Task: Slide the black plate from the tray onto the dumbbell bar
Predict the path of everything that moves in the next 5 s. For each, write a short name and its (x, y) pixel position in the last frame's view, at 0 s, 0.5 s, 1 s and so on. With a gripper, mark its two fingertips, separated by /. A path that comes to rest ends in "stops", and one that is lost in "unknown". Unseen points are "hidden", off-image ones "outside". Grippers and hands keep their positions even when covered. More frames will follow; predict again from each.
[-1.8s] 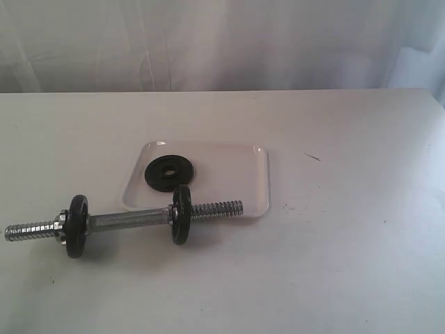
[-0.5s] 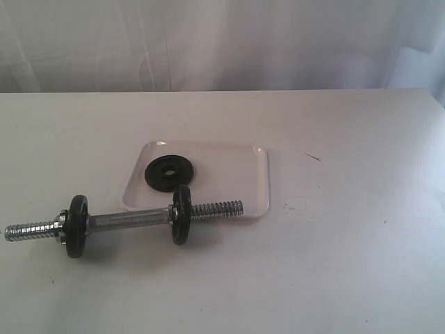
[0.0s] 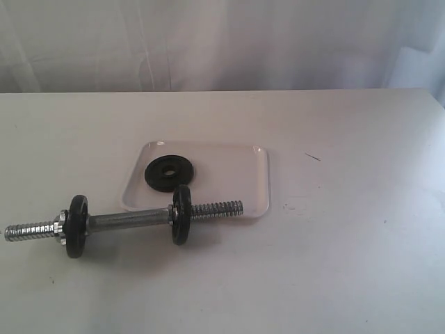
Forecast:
chrome dumbbell bar with black plates: (128, 221) (128, 221) (128, 221) (128, 221) (128, 221) (128, 221) (128, 221) (128, 221) (128, 221) (126, 223) (118, 225)
robot's left gripper: outside outside outside (62, 139)/(64, 140) (122, 146)/(133, 158) (136, 182)/(144, 200) (161, 209)/(163, 233) (166, 218)/(165, 245) (169, 226)/(170, 252) (165, 235)/(163, 251) (159, 235)/(157, 252)
robot's right gripper: outside outside outside outside outside outside outside outside outside outside (430, 142)/(430, 142)

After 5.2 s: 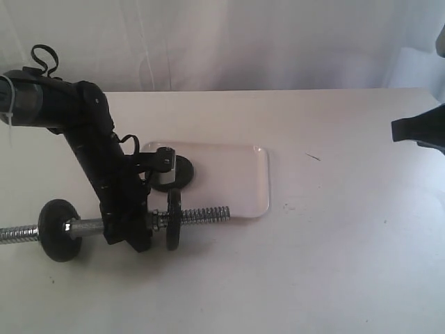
chrome dumbbell bar with black plates: (113, 225) (113, 222) (114, 216) (109, 214) (95, 218) (74, 224) (53, 226) (45, 225) stops
robot's left gripper: (153, 235)/(151, 251) (151, 232)/(149, 248) (156, 220)/(153, 236) (146, 214)/(143, 230) (137, 222)/(132, 239) (108, 226)/(104, 243) (87, 222)/(83, 238) (80, 223)/(77, 240) stops
robot's right gripper: (419, 136)/(419, 136) (419, 128)/(419, 128) (419, 126)/(419, 126) (419, 126)/(419, 126) (402, 131)/(402, 131) (370, 134)/(370, 134) (325, 141)/(325, 141) (284, 132)/(298, 131) (236, 145)/(278, 138) (174, 151)/(216, 138) (150, 159)/(194, 142)

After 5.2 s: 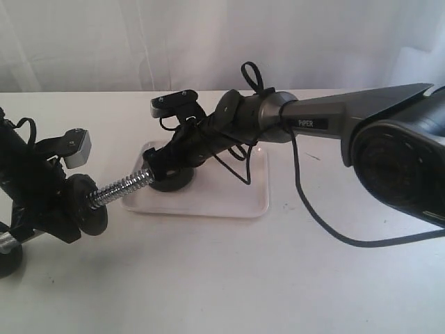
black weight plate: (169, 173) (169, 173) (169, 173) (175, 169) (190, 158) (205, 148) (210, 148) (214, 151) (213, 162) (201, 162) (184, 157)
robot's right gripper: (146, 169)/(189, 151) (142, 177)/(184, 155) (146, 186)/(185, 158) (149, 186)/(187, 159) (150, 187)/(186, 161) (175, 160)/(214, 142) (191, 122)/(222, 135) (196, 119)/(216, 146) (201, 148)/(223, 171) (181, 144)/(208, 166) (167, 138)/(197, 165)

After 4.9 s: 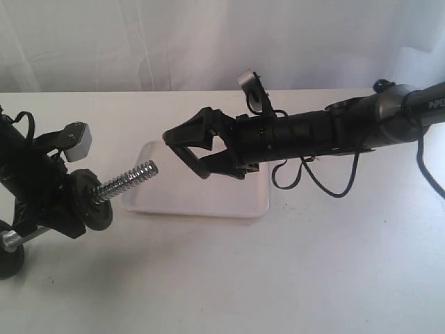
black weight plate: (186, 155) (172, 162) (167, 162) (160, 159) (158, 160) (155, 161) (151, 163) (147, 163) (142, 164) (137, 167) (137, 167)
robot's right gripper: (167, 139)/(197, 165) (151, 144)/(185, 171) (145, 145)/(180, 170) (131, 137)/(167, 163) (130, 134)/(167, 160) (132, 142)/(170, 167) (124, 146)/(165, 172) (120, 143)/(161, 171) (111, 145)/(152, 178) (111, 144)/(152, 178) (112, 140)/(154, 176)

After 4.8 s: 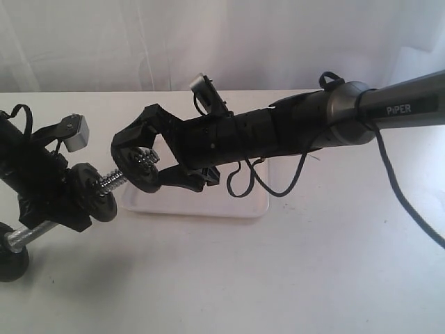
black weight plate: (136, 167) (137, 168) (111, 187) (104, 189) (104, 190) (104, 194) (114, 202) (128, 216) (130, 224) (130, 223) (140, 219)
chrome dumbbell bar with black plates: (51, 221) (52, 221) (55, 220) (55, 217) (55, 218) (54, 221) (62, 226) (71, 233) (71, 237) (71, 236) (72, 231)
robot's left gripper: (88, 215)/(87, 231) (89, 215)/(87, 230) (90, 215)/(89, 230) (88, 209)/(87, 225) (88, 210)/(86, 226) (87, 215)/(85, 231) (91, 220)/(89, 237) (111, 229)/(109, 246) (108, 235)/(107, 253) (108, 234)/(107, 252) (114, 221)/(113, 251)
robot's right gripper: (112, 141)/(153, 176) (111, 139)/(154, 179) (110, 139)/(158, 174) (114, 137)/(162, 173) (162, 154)/(191, 177) (255, 207)/(256, 207) (311, 209)/(311, 209) (310, 203)/(310, 203) (309, 201)/(309, 201) (308, 198)/(308, 198) (307, 195)/(308, 195)

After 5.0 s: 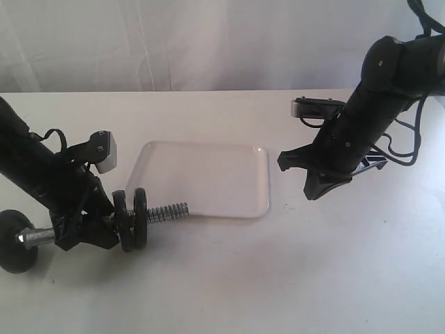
robot's left gripper: (114, 221)/(113, 251) (112, 210)/(114, 240) (109, 188)/(112, 220) (104, 174)/(105, 176) (62, 151)/(64, 152) outside outside outside outside outside outside
robot's right gripper: (307, 195)/(308, 195) (307, 192)/(307, 192) (306, 188)/(306, 188) (306, 184)/(306, 184) (325, 182)/(325, 182) (361, 185)/(361, 185) (366, 185)/(366, 185) (391, 154)/(391, 154) outside outside outside

